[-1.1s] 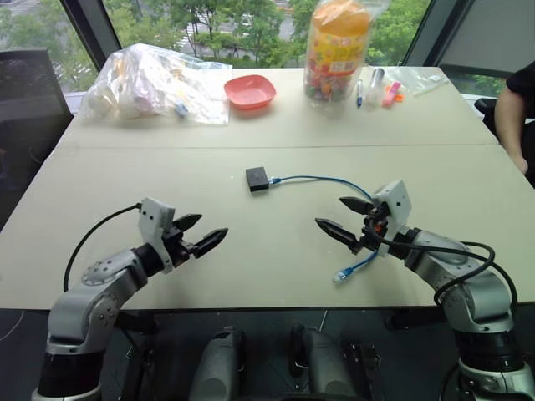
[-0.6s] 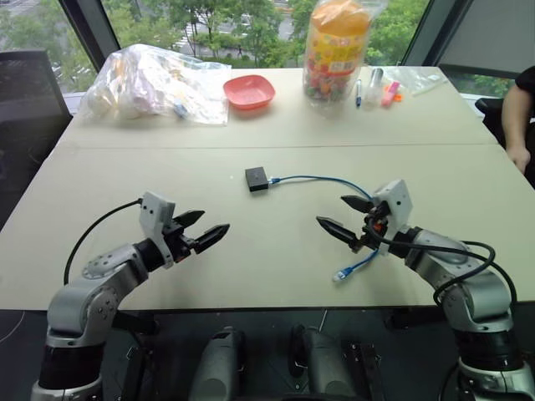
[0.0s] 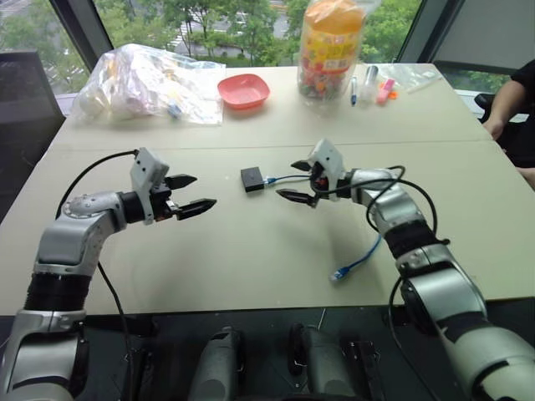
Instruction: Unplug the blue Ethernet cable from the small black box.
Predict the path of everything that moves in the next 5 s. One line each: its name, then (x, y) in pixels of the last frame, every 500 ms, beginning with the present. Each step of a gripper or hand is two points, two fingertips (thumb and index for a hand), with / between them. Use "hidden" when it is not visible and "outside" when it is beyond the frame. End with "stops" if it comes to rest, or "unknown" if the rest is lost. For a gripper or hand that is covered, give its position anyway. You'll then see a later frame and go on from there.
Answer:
small black box: (252, 179) (243, 180) (238, 170) (253, 120) (250, 117) (248, 129) (247, 129) (251, 127) (252, 131) (252, 134) (256, 137)
blue Ethernet cable: (347, 211) (340, 212) (336, 207) (343, 180) (342, 177) (341, 180) (341, 179) (350, 178) (352, 180) (358, 181) (372, 191)
left gripper: (217, 200)/(197, 179) (209, 209)/(186, 190) (202, 201)/(175, 186) (209, 147)/(188, 142) (257, 125)/(245, 121) (256, 122)/(253, 121) (255, 119)/(251, 118) (261, 117)/(257, 116) (263, 121)/(259, 120) (264, 124)/(259, 123) (268, 129)/(263, 127)
right gripper: (276, 191)/(290, 165) (261, 191)/(271, 175) (255, 180)/(259, 176) (277, 131)/(278, 127) (276, 124)/(278, 119) (277, 136)/(282, 132) (283, 147)/(299, 144) (268, 138)/(272, 138) (271, 131)/(274, 133) (270, 131)/(273, 134) (294, 140)/(296, 140)
hand on the left: (499, 133)/(491, 140) (487, 129)/(480, 137) (483, 131)/(476, 137) (496, 134)/(486, 142) (493, 132)/(483, 140) (487, 129)/(478, 136) (489, 129)/(480, 138) (494, 132)/(485, 140) stops
hand on the right: (517, 168)/(525, 178) (508, 167)/(518, 177) (502, 163)/(511, 175) (511, 163)/(516, 178) (506, 166)/(516, 177) (502, 163)/(512, 175) (503, 164)/(512, 175) (507, 164)/(516, 175) stops

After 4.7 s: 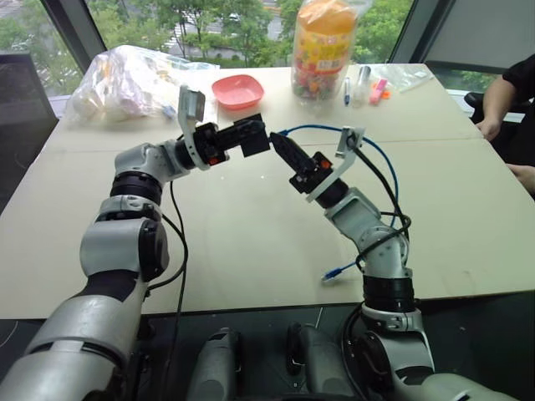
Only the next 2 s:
small black box: (252, 135) (259, 139) (266, 142) (270, 162) (267, 174)
blue Ethernet cable: (363, 180) (379, 199) (395, 217) (398, 221) (396, 221)
left gripper: (263, 125)/(259, 124) (271, 132)/(266, 129) (279, 138)/(274, 133) (285, 159)/(279, 152) (270, 173)/(257, 157)
right gripper: (271, 132)/(273, 134) (310, 145)/(312, 144) (348, 157)/(352, 154) (321, 170)/(338, 165) (307, 189)/(331, 178)

